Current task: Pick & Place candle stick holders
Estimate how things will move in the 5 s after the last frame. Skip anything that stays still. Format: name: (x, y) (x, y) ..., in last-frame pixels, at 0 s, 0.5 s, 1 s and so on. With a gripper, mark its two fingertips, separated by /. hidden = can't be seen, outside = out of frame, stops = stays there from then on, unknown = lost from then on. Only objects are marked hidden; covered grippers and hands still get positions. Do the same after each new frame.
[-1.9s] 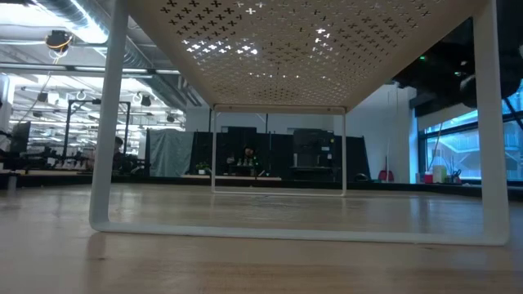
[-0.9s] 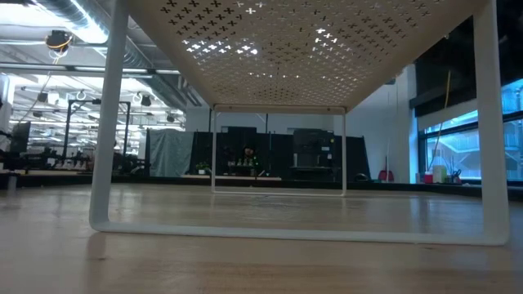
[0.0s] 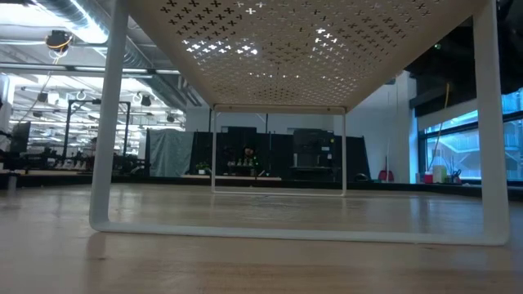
robot's right gripper: (324, 34)/(324, 34) (317, 37)/(316, 38) (312, 43)/(311, 44) (318, 47)/(317, 48) (313, 50)/(313, 51) (313, 51)/(312, 52) (312, 54)/(311, 56) (311, 56)/(311, 58) (309, 62)/(309, 62) (307, 59)/(307, 60) (298, 60)/(298, 60)

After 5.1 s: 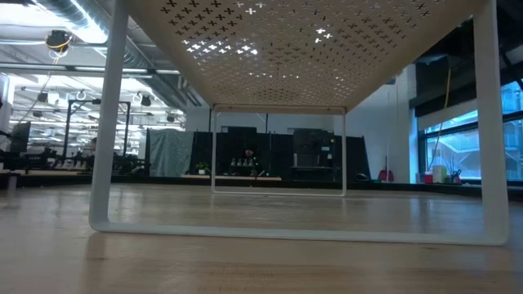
robot's right gripper: (297, 61)/(297, 61) (303, 65)/(303, 65) (303, 64)/(303, 64) (302, 65)/(302, 65) stops

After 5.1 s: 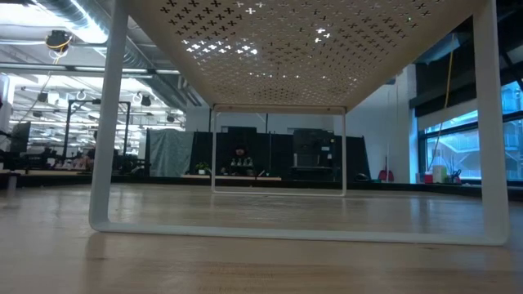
robot's right gripper: (301, 57)/(303, 69) (300, 51)/(302, 66) (301, 53)/(303, 68) (302, 63)/(306, 74) (303, 65)/(307, 76) (303, 66)/(306, 75) (306, 72)/(306, 73) (307, 68)/(307, 69) (314, 45)/(315, 46) (325, 27)/(324, 29) (333, 21)/(332, 23)

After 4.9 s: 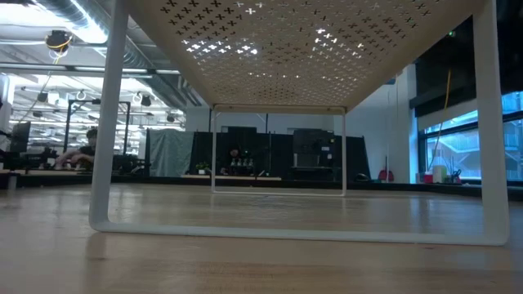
robot's right gripper: (337, 16)/(336, 18) (316, 26)/(315, 28) (312, 34)/(311, 36) (308, 44)/(307, 46) (303, 56)/(303, 58) (301, 64)/(301, 67) (301, 64)/(301, 67) (302, 63)/(301, 66) (301, 68)/(299, 74) (302, 63)/(299, 75) (306, 51)/(301, 71)

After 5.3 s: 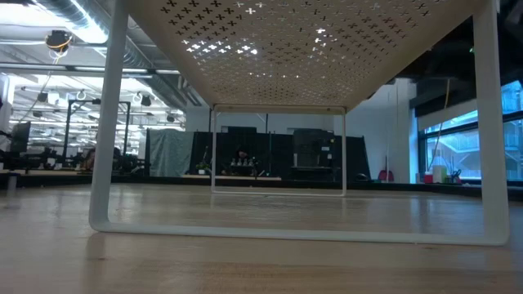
robot's right gripper: (314, 52)/(309, 72) (339, 41)/(329, 62) (351, 17)/(338, 42) (354, 2)/(339, 31) outside/(344, 27) (372, 10)/(353, 41) outside/(362, 33) outside/(376, 24) outside/(385, 18) outside/(403, 20) outside/(410, 28)

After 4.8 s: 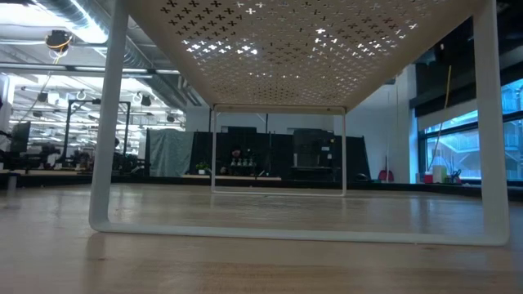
robot's left gripper: outside outside outside outside outside outside outside outside (163, 27)/(150, 8) (161, 37)/(147, 20) (155, 41)/(140, 23)
robot's right gripper: outside/(406, 30) (458, 1)/(417, 30) (461, 7)/(418, 35) (438, 32)/(404, 55) (410, 70)/(389, 87) (406, 81)/(386, 97) stops

